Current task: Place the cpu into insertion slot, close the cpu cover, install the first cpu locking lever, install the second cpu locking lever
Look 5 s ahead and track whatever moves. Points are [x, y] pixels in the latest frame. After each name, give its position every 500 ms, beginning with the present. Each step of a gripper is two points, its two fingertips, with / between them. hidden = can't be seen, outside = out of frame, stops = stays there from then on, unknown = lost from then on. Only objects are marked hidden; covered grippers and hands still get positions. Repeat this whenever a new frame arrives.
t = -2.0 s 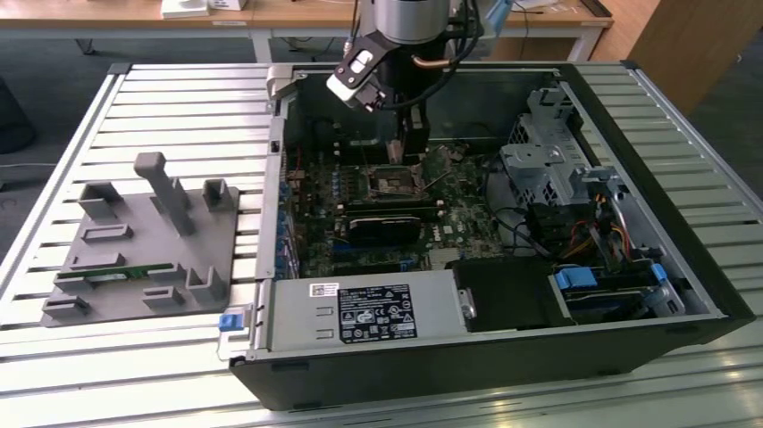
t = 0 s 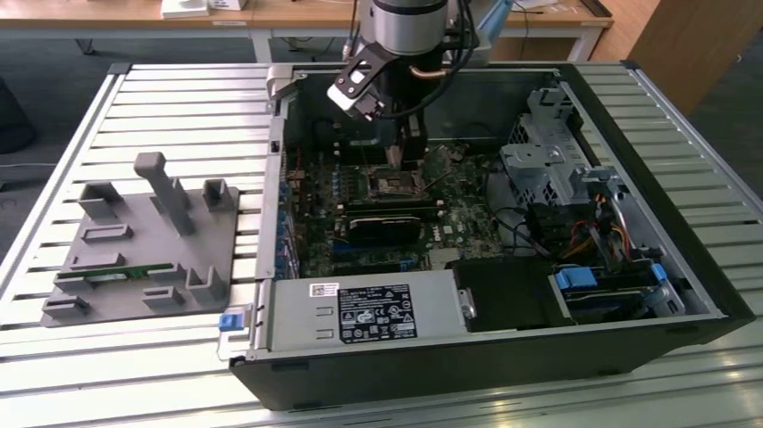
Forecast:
square silver CPU: [401, 157] [400, 159] [398, 162] [397, 165] [397, 168] [397, 171] [397, 173] stops
gripper: [407, 176]/[403, 154] [406, 178]/[402, 156] [405, 181]/[401, 160] [402, 183]/[398, 162] [401, 185]/[397, 165] [400, 189]/[396, 169] [399, 191]/[396, 171] stops

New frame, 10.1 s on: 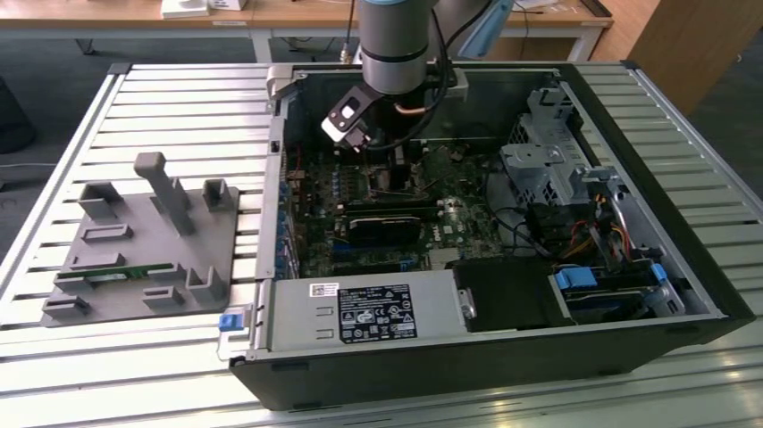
gripper: [396, 196]/[393, 174] [395, 190]/[393, 178] [394, 184]/[394, 182] [394, 181]/[394, 181] [394, 180]/[394, 180] [394, 178]/[394, 178] [395, 176]/[394, 175] [395, 172]/[395, 172] [395, 169]/[395, 168] [396, 161]/[396, 161] [396, 157]/[396, 157]

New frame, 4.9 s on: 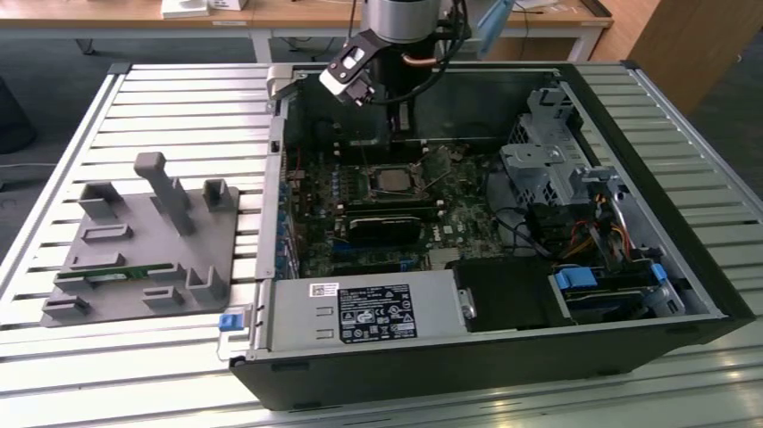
gripper: [396, 157]/[396, 157] [397, 162]/[397, 161] [402, 164]/[402, 164] [410, 163]/[410, 163] [412, 163]/[412, 162] [418, 162]/[418, 162] [425, 161]/[425, 161] [430, 161]/[430, 160] [433, 160]/[433, 160] [436, 160]/[436, 160] [439, 160]/[439, 160]

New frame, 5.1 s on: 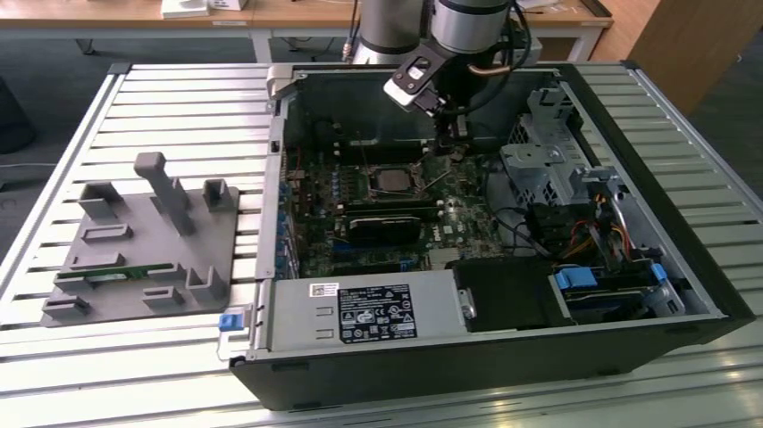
gripper: [440, 160]/[440, 160] [444, 160]/[444, 160] [447, 160]/[447, 160] [450, 160]/[450, 160] [452, 160]/[452, 159] [454, 159]/[454, 159] stops

